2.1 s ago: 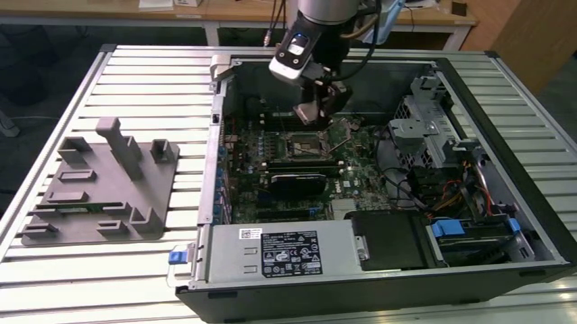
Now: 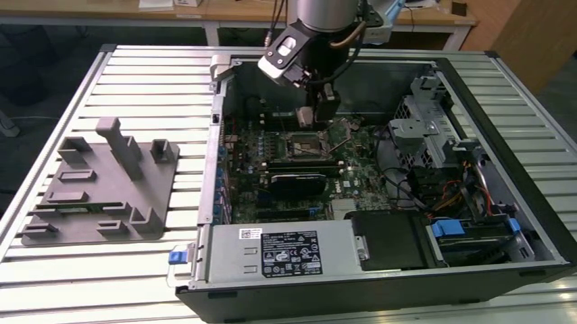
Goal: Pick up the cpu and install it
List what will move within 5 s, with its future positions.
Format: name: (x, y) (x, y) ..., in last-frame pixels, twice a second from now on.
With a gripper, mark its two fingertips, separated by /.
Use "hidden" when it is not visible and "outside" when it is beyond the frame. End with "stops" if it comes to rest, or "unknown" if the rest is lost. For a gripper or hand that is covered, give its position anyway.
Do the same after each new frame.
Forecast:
silver square CPU: (311, 116) (311, 118) (310, 120) (309, 122) (309, 124) (309, 125) (308, 127) (307, 129) (307, 131) stops
gripper: (316, 128)/(311, 110) (315, 130)/(310, 112) (315, 133)/(310, 115) (315, 135)/(309, 117) (314, 137)/(309, 119) (313, 138)/(308, 120) (312, 139)/(307, 121) (311, 140)/(307, 123) (311, 142)/(306, 125) (311, 144)/(306, 128) (311, 147)/(306, 130)

